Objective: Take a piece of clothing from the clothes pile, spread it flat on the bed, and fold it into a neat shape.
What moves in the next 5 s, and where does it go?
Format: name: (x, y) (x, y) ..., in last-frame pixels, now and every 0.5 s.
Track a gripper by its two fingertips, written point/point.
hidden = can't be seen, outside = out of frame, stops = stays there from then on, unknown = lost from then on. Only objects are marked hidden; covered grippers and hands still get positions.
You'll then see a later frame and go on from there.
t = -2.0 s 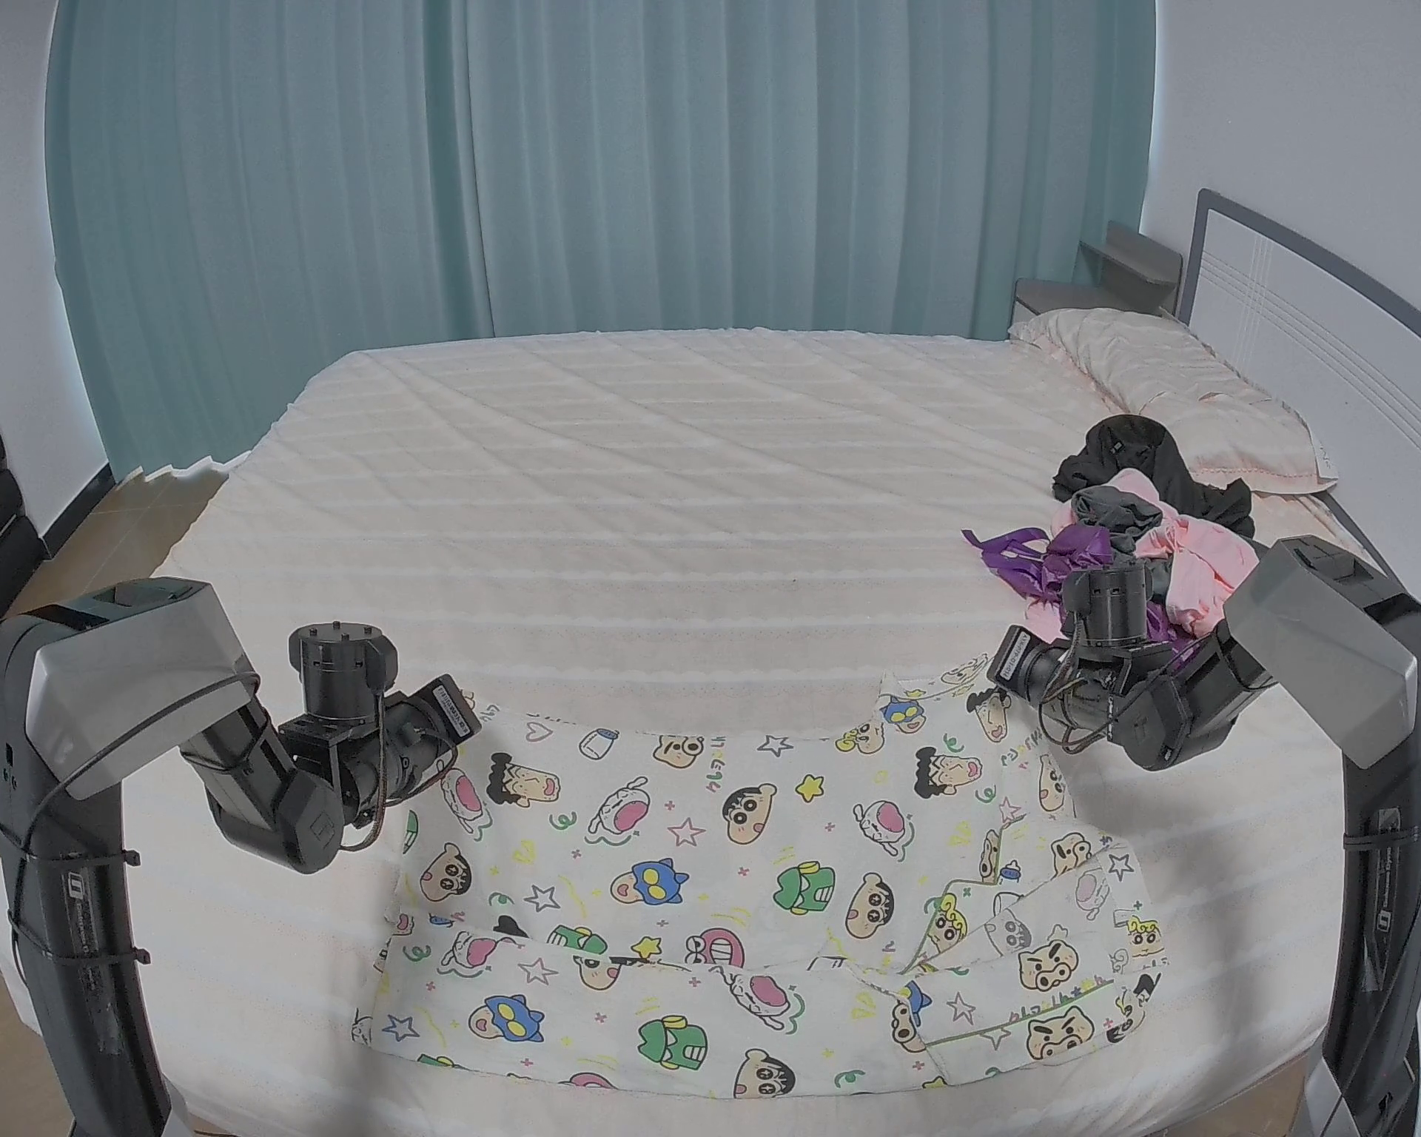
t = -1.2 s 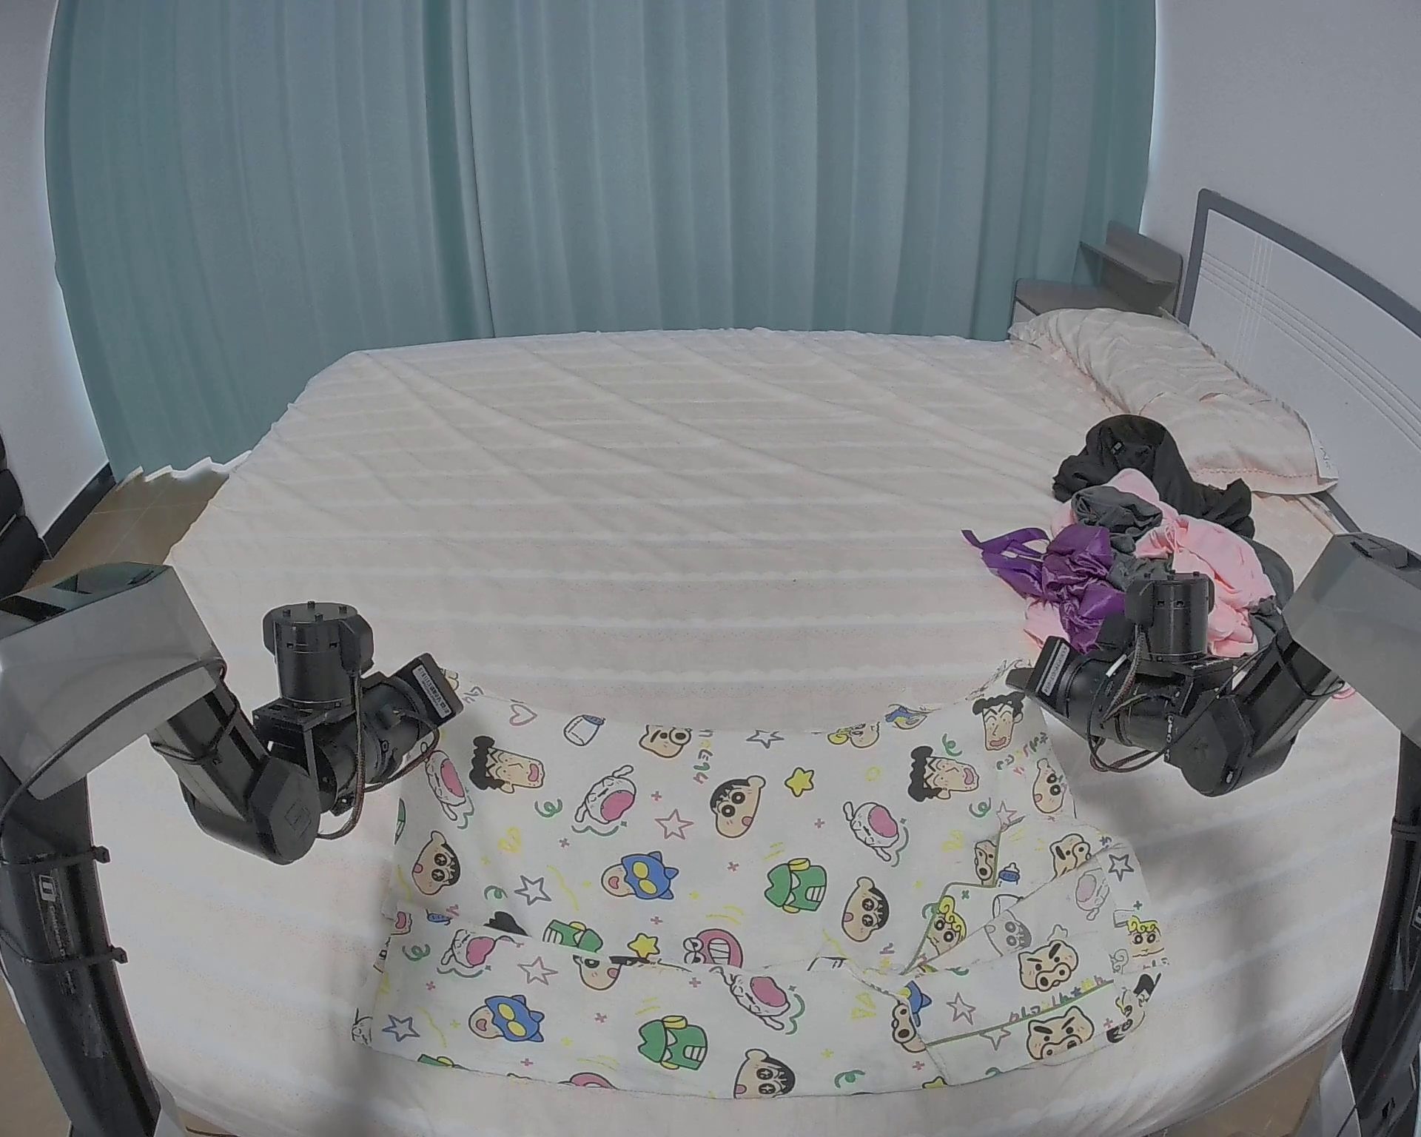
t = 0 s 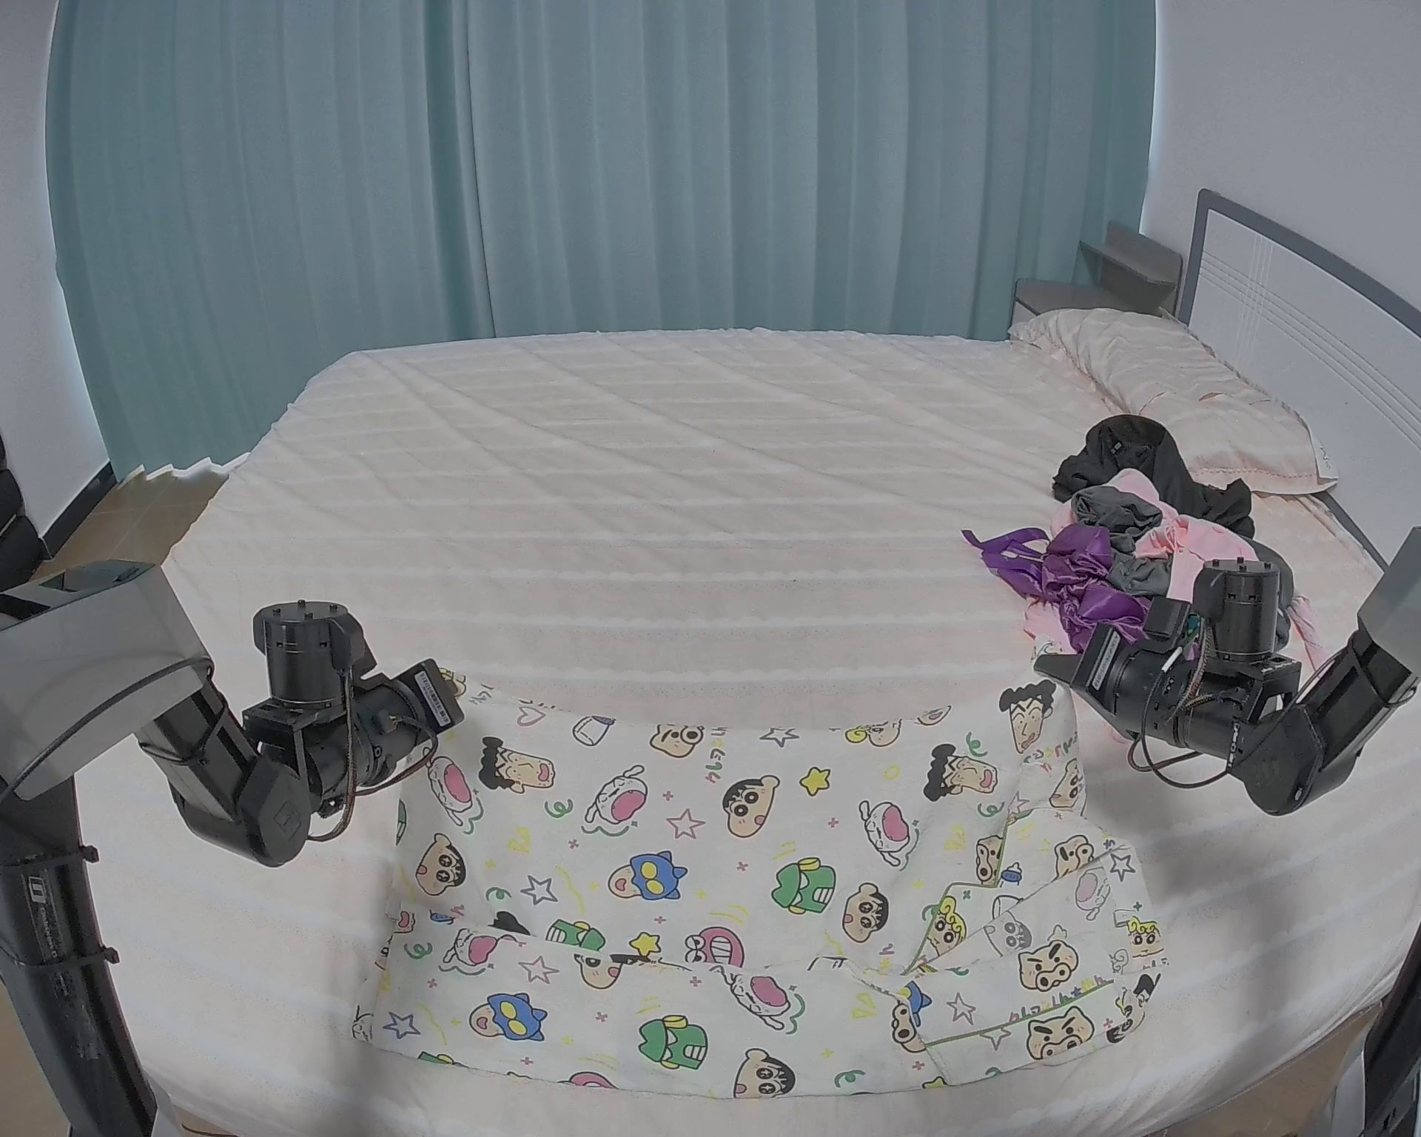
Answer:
white cartoon-print shirt: (759, 893) (751, 901) (755, 920) (760, 940) (764, 957) stops
robot's left gripper: (446, 688)/(449, 686) (423, 697)/(426, 696) (413, 787)/(416, 785) (433, 875)/(437, 874) (403, 915)/(477, 891) (377, 897)/(445, 857) stops
robot's right gripper: (1039, 662)/(1041, 664) (1057, 702)/(1059, 704) (1065, 799)/(1067, 800) (1048, 885)/(1051, 886) (1023, 891)/(1075, 916) (1022, 888)/(1077, 921) (1042, 885)/(1049, 889) (1075, 890)/(1078, 891) (1058, 865)/(1110, 900) (1064, 805)/(1115, 840) (1076, 829)/(1079, 830)

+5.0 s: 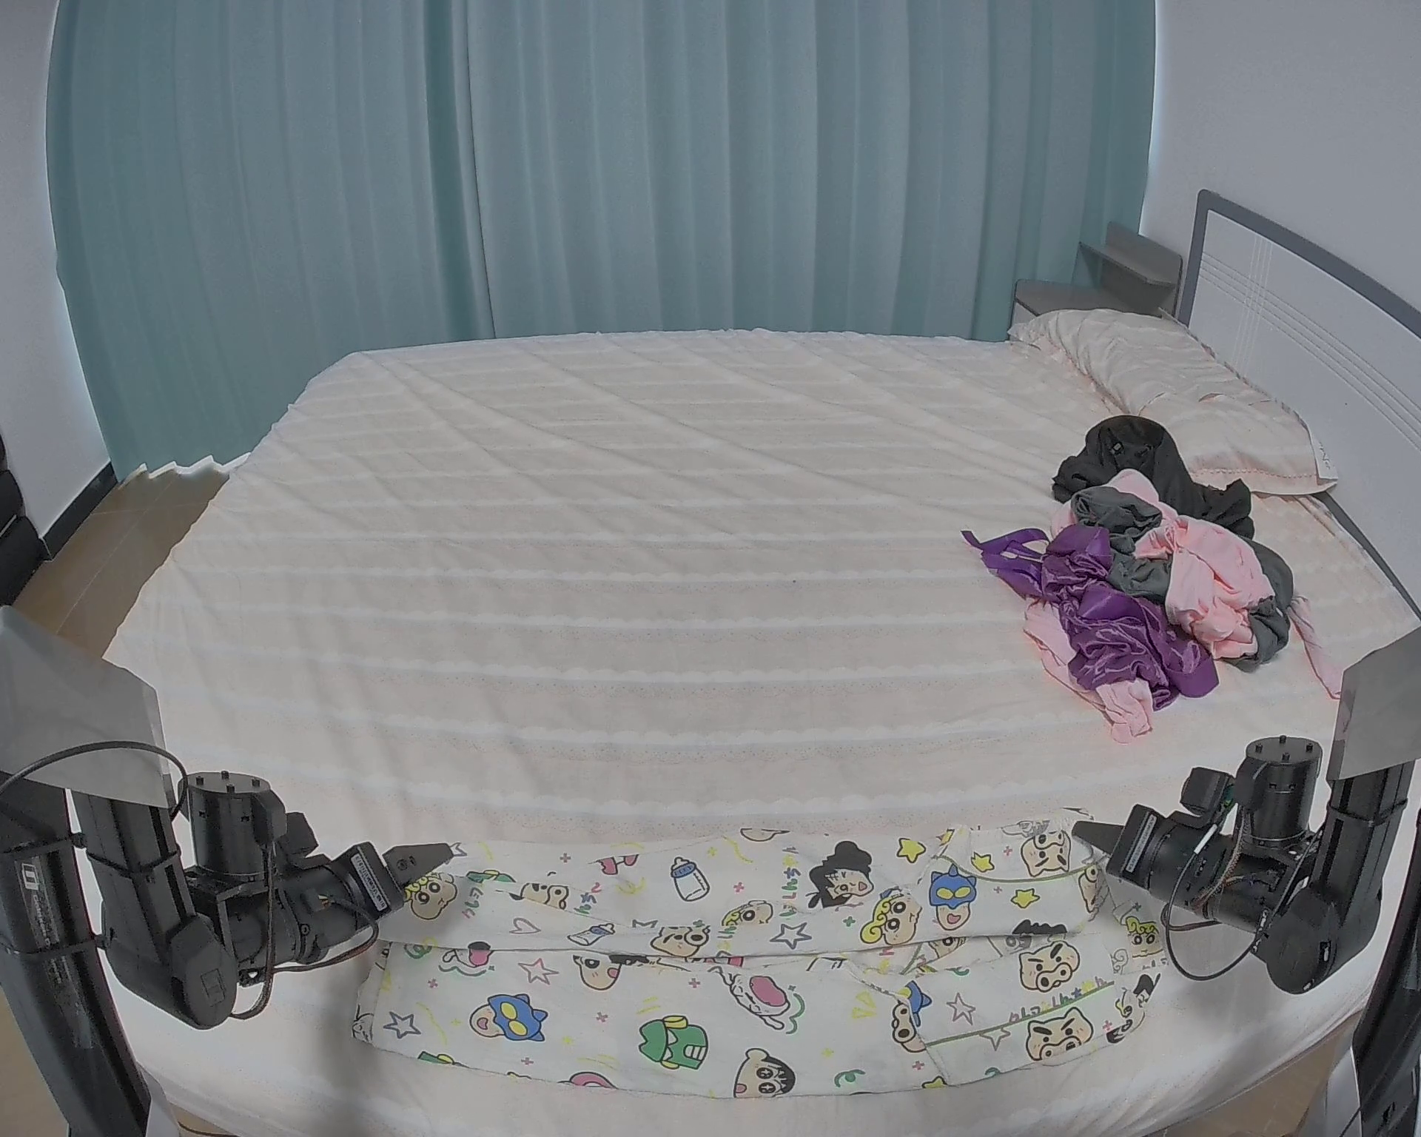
robot's left gripper: (381, 895)/(447, 852) (380, 895)/(447, 852) (379, 896)/(446, 853) (380, 897)/(446, 854) (380, 896)/(447, 854) (380, 896)/(447, 854) (366, 865)/(433, 821) (366, 850)/(440, 801) (395, 858)/(478, 820) (397, 888)/(483, 863) (438, 890)/(444, 889)
robot's right gripper: (1077, 827)/(1080, 829) (1066, 797)/(1069, 797) (1054, 773)/(1057, 773) (1051, 790)/(1054, 790) (1034, 768)/(1100, 787) (968, 802)/(1038, 827) (1015, 794)/(1080, 838) (1027, 802)/(1088, 851) (1015, 835)/(1080, 882) (1004, 845)/(1071, 889) (997, 849)/(1068, 887)

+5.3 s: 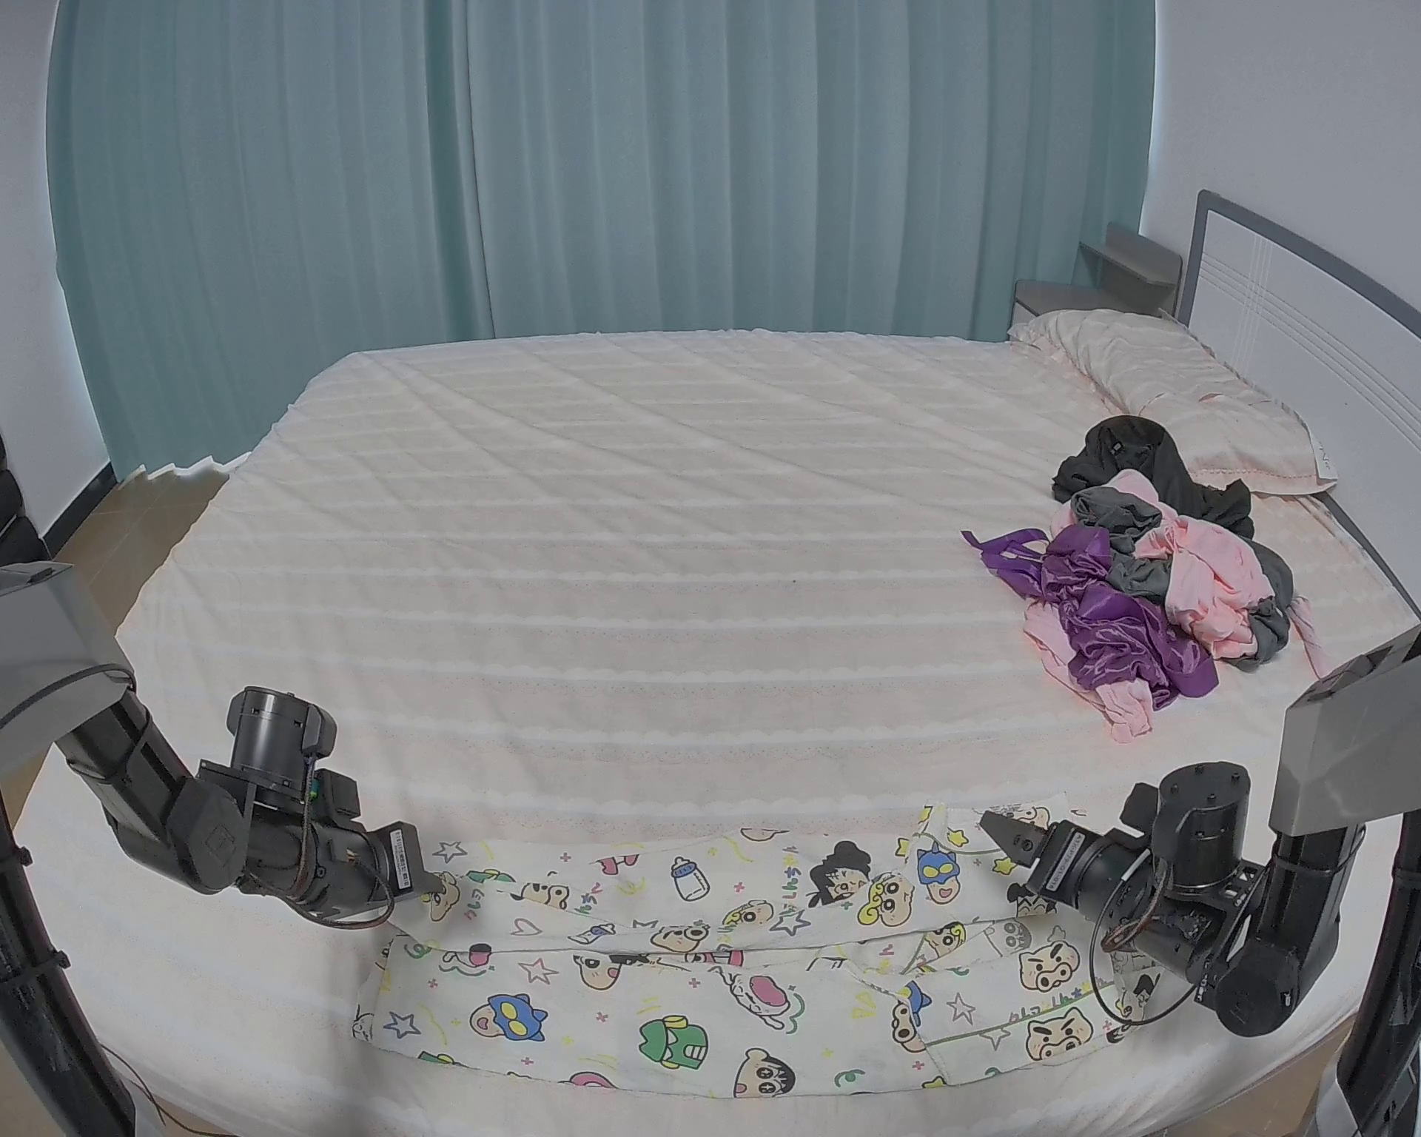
white cartoon-print shirt: (768, 955) (759, 948) (749, 941) (744, 938) (746, 939) (754, 946) stops
robot's left gripper: (436, 887)/(440, 886) (428, 865)/(432, 864) (426, 777)/(429, 775) (435, 719)/(438, 718) (438, 730)/(441, 729) (396, 786)/(399, 784) (392, 905)/(395, 905) (394, 936)/(398, 936) (394, 933)/(398, 932) (393, 925)/(396, 925) (387, 818)/(391, 817)
robot's right gripper: (990, 817)/(1066, 848) (954, 828)/(1045, 843) (960, 842)/(1054, 850) (951, 847)/(1044, 859) (948, 849)/(1040, 864) (951, 846)/(1043, 862) (955, 833)/(1046, 853) (1019, 830)/(1107, 858) (1027, 868)/(1107, 898) (1042, 885)/(1049, 888) (1058, 851)/(1061, 853)

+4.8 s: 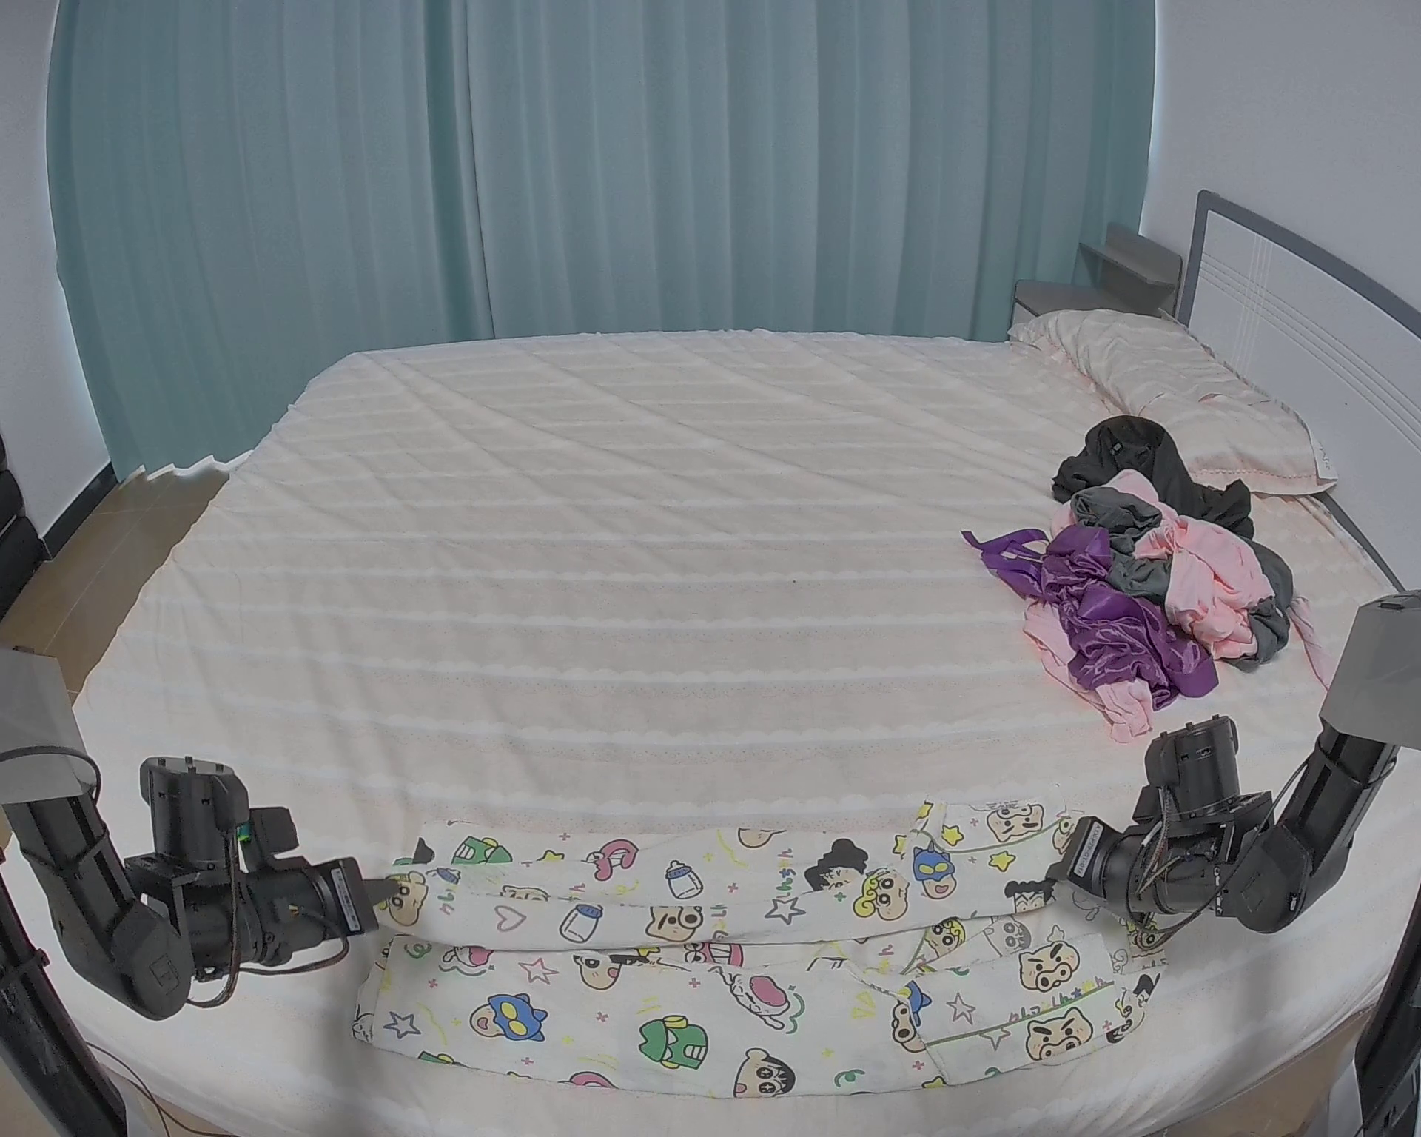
robot's left gripper: (392, 887)/(395, 886) (417, 741)/(421, 740) (421, 677)/(424, 674) (394, 759)/(398, 757) (393, 858)/(396, 856) (392, 898)/(397, 896) (334, 913)/(412, 877) (317, 897)/(390, 856) (315, 893)/(388, 850) (312, 864)/(384, 821) (342, 886)/(423, 846)
robot's right gripper: (1051, 872)/(1054, 874) (1064, 805)/(1067, 808) (1068, 774)/(1071, 777) (1069, 835)/(1072, 837) (1060, 903)/(1063, 905) (1065, 932)/(1070, 935) (1047, 888)/(1112, 931) (1039, 884)/(1085, 917) (1077, 905)/(1080, 907) (1073, 917)/(1090, 929) (1054, 889)/(1116, 934)

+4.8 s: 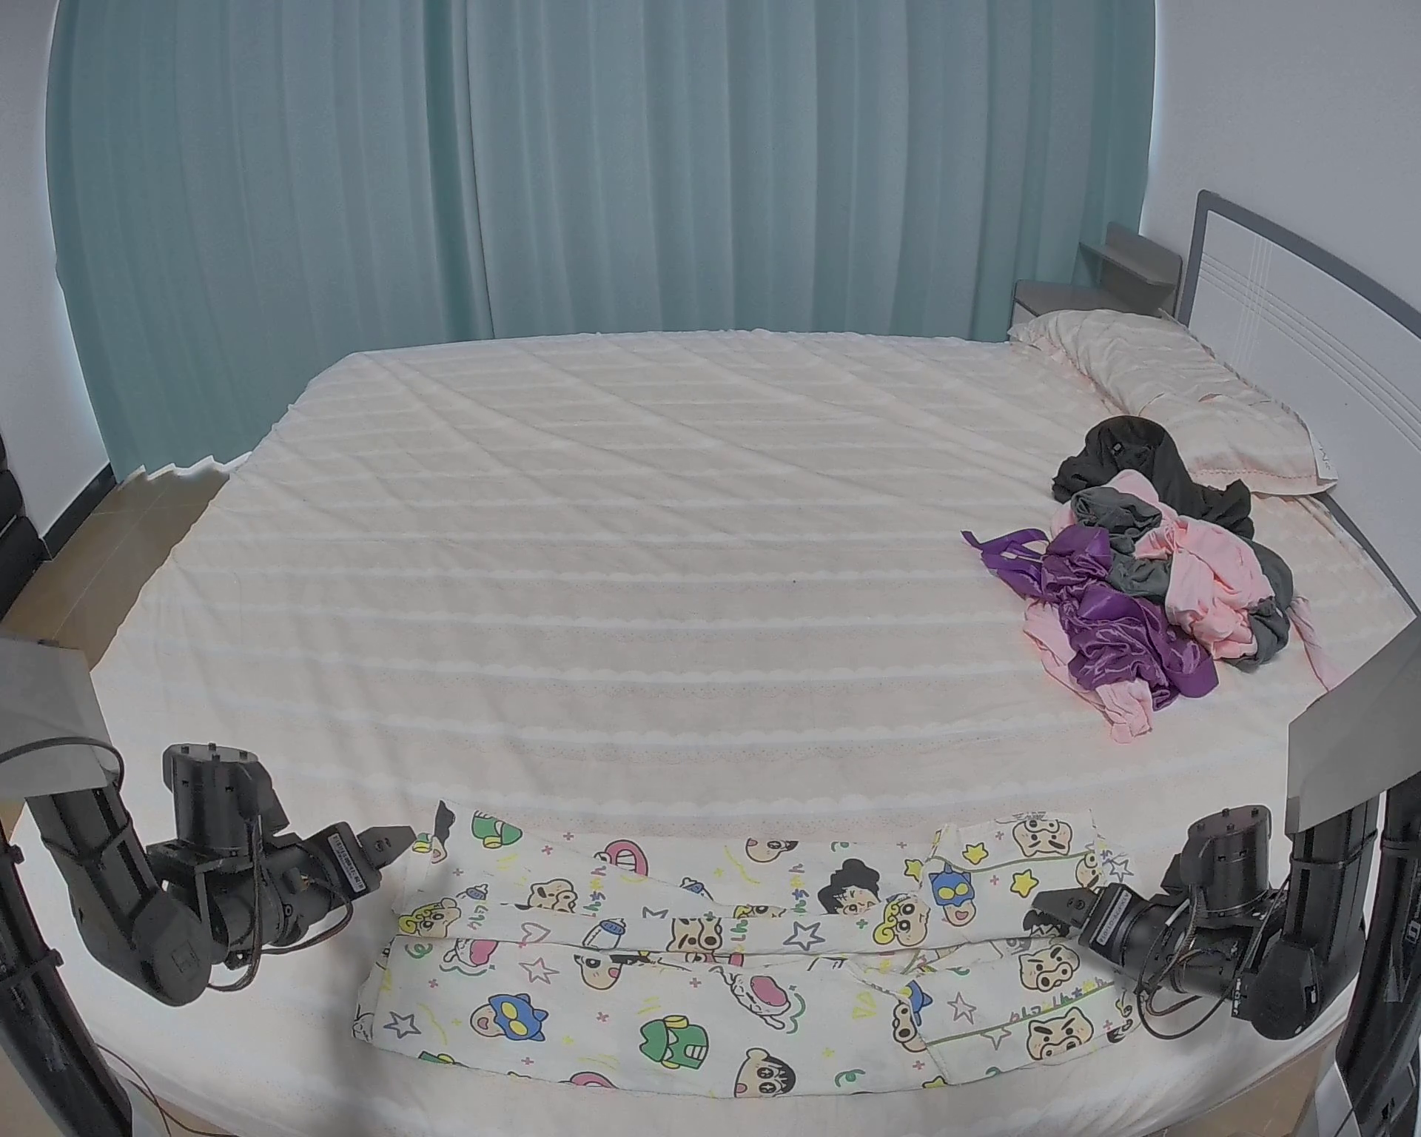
white cartoon-print shirt: (762, 955) (762, 955) (762, 955) (762, 955) (760, 955) (758, 950) (706, 938) (588, 926) (553, 920) (600, 926) (661, 932)
robot's left gripper: (328, 872)/(406, 832) (353, 884)/(444, 876) (377, 897)/(467, 899) (400, 924)/(492, 930) (455, 928)/(465, 928) (446, 900)/(451, 899) (363, 859)/(368, 858) (236, 799)/(240, 798) (210, 759)/(214, 758) (371, 799)/(377, 799) (622, 874)/(630, 874)
robot's right gripper: (1042, 900)/(1106, 943) (1078, 866)/(1138, 914) (1091, 848)/(1151, 897) (1095, 842)/(1154, 892) (1100, 835)/(1158, 885) (1124, 812)/(1178, 866) (1130, 810)/(1184, 865) stops

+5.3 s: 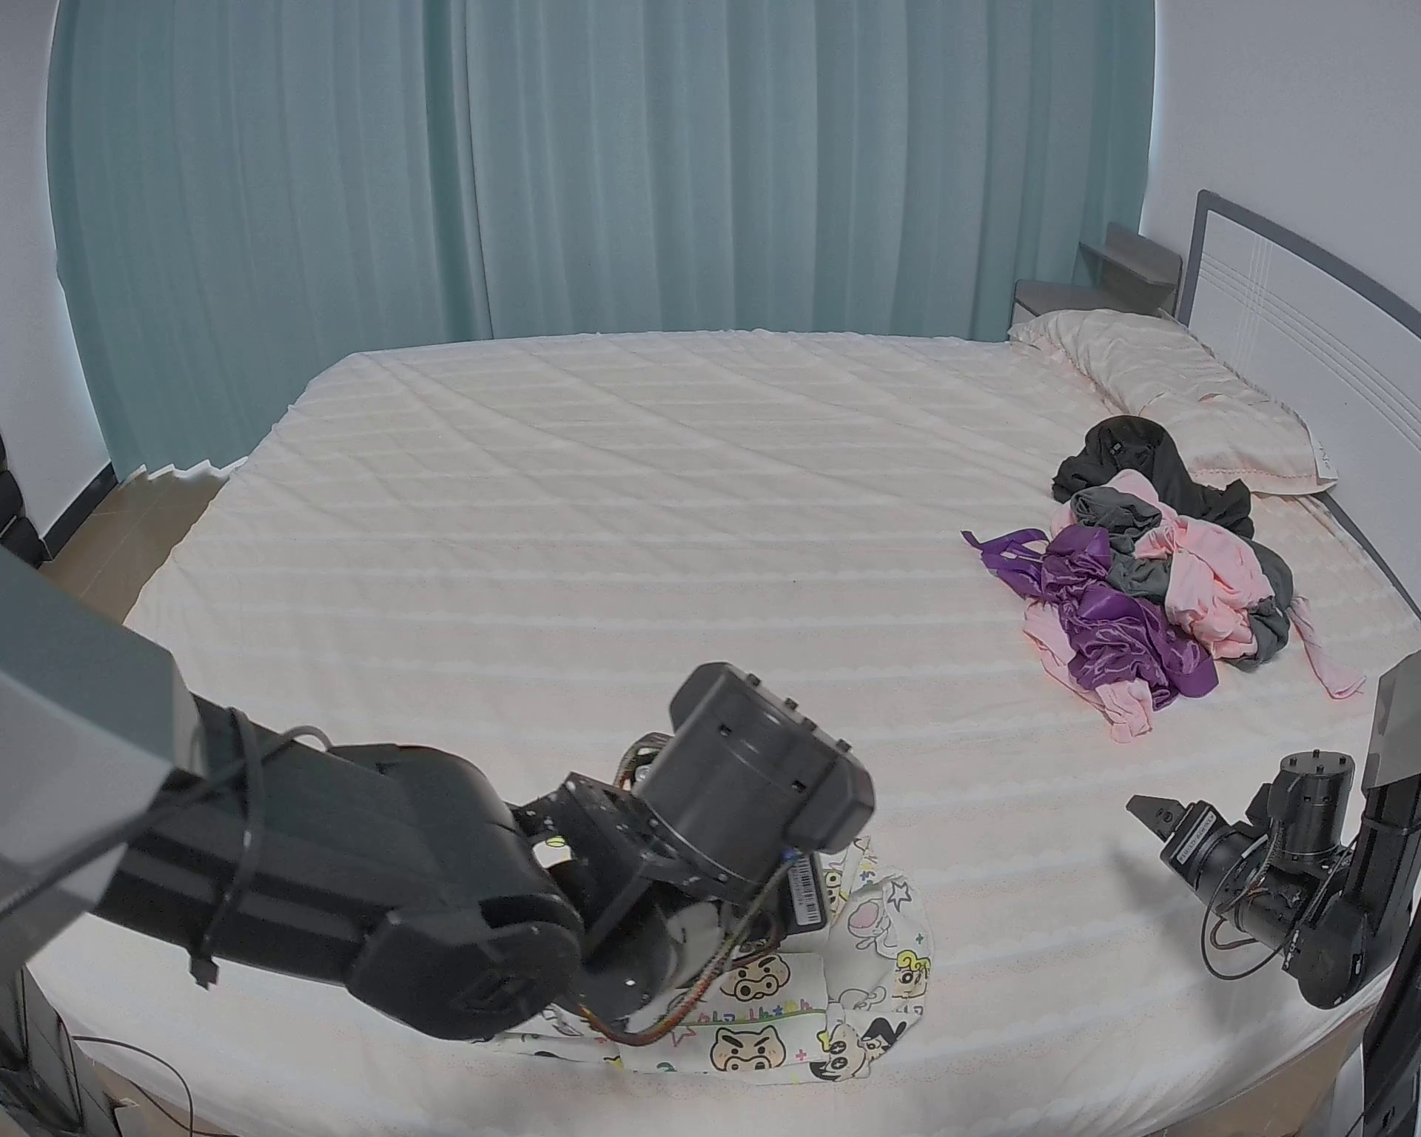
white cartoon-print shirt: (697, 935) (717, 933) (717, 939) (717, 945) (717, 933) (716, 893) (725, 862) (789, 862) (858, 866) stops
robot's left gripper: (744, 870)/(753, 868) (812, 858)/(820, 857) (761, 880)/(911, 844) (592, 938)/(727, 901) (483, 960)/(587, 899) (464, 934)/(558, 865) (461, 932)/(553, 863) (451, 928)/(539, 858) (454, 944)/(544, 878) (463, 961)/(555, 899) (465, 969)/(559, 910)
robot's right gripper: (1135, 803)/(1188, 858) (1133, 805)/(1186, 860) (1130, 806)/(1184, 861) (1119, 812)/(1173, 866) (1104, 821)/(1159, 876) (1098, 830)/(1154, 883) (1096, 829)/(1152, 882) (1081, 813)/(1139, 863) (977, 815)/(1059, 832) (894, 809)/(987, 802) (943, 838)/(947, 837)

